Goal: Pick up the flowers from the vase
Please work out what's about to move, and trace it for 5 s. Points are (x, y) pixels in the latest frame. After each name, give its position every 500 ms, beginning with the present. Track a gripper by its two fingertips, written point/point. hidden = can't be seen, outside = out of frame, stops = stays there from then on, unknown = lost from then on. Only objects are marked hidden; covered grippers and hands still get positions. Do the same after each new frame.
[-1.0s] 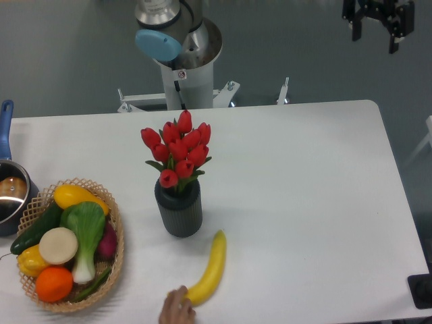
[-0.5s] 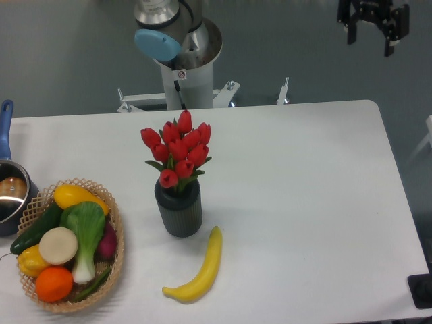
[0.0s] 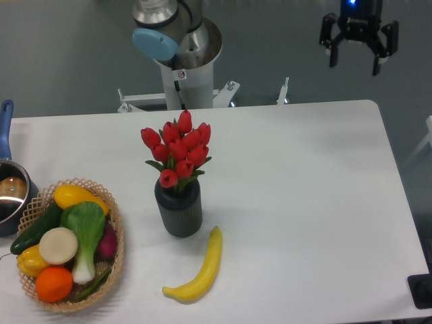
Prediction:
red tulip bouquet: (178, 157) (178, 157) (178, 157) (178, 157) (178, 157) (178, 157) (178, 157) (178, 157) (178, 157) (176, 157) (175, 148)
gripper: (372, 75)/(332, 67) (369, 93)/(325, 89) (323, 125)/(282, 115) (273, 147)/(236, 130) (239, 151)/(208, 133) (216, 158)/(187, 136) (210, 167)/(181, 143) (202, 174)/(175, 149) (190, 185)/(165, 158) (182, 184)/(165, 165) (179, 182)/(167, 169)

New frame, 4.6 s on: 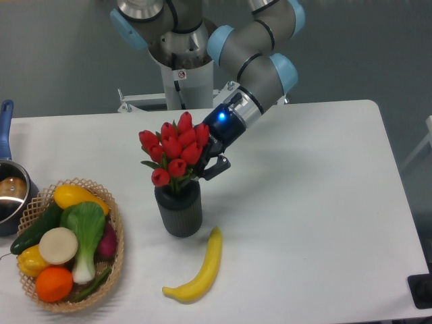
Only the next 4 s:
red tulip bouquet: (175, 157) (175, 147) (174, 137) (173, 123) (173, 115) (173, 98) (169, 74) (225, 64) (318, 75)
gripper: (181, 184)/(165, 166) (178, 181)/(166, 168) (179, 173)/(166, 159) (177, 148)/(161, 134) (183, 144)/(167, 131) (180, 130)/(161, 116) (175, 108)/(154, 94) (237, 93)/(212, 81) (333, 98)/(307, 92)

